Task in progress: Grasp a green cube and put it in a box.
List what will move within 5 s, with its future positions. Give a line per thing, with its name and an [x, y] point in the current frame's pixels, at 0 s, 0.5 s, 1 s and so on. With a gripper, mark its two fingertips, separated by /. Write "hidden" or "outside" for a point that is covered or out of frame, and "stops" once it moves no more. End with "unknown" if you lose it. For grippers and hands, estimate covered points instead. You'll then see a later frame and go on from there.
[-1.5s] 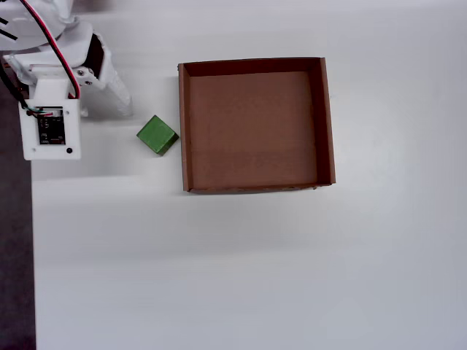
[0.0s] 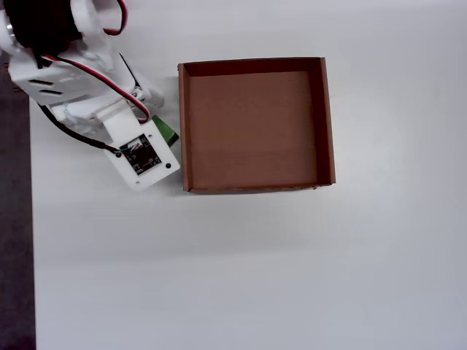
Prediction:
green cube: [158, 135] [158, 135] [158, 135] [158, 135] [158, 135] [158, 135] [158, 135] [155, 136] [155, 123] [152, 89] [175, 96]
gripper: [117, 145]/[139, 141] [129, 157]/[151, 151] [136, 161]/[157, 154] [135, 163]/[156, 157] [134, 164]/[155, 158] [135, 164]/[156, 158] [135, 164]/[150, 160] [135, 165]/[144, 163] [137, 150]/[146, 148] [147, 140]/[156, 138] [182, 133]/[191, 130]

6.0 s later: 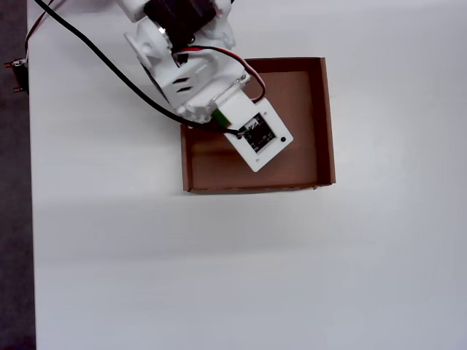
gripper: [210, 133]/[218, 131] [211, 135]/[218, 132] [211, 135]/[223, 131] [150, 158]/[167, 158] [44, 83]/[56, 92] [72, 70]/[80, 79] [77, 65]/[86, 74] stops

